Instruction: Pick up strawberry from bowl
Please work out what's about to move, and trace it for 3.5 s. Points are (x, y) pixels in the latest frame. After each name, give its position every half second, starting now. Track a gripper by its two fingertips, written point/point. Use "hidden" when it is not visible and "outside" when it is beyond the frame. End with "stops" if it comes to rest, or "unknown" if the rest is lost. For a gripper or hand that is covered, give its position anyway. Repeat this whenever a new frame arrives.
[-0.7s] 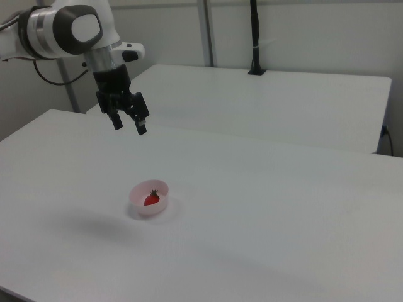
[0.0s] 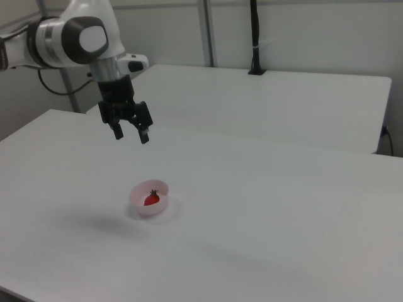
red strawberry: (152, 200) (152, 200) (152, 200) (151, 200) (150, 200) (168, 202) (193, 204) (217, 206)
gripper: (146, 143)/(122, 140) (151, 167)/(131, 163) (157, 188)/(142, 182) (160, 202)/(146, 196) (158, 205)/(149, 201) (163, 181)/(153, 178) (211, 190)/(199, 188) (234, 207)/(222, 205)

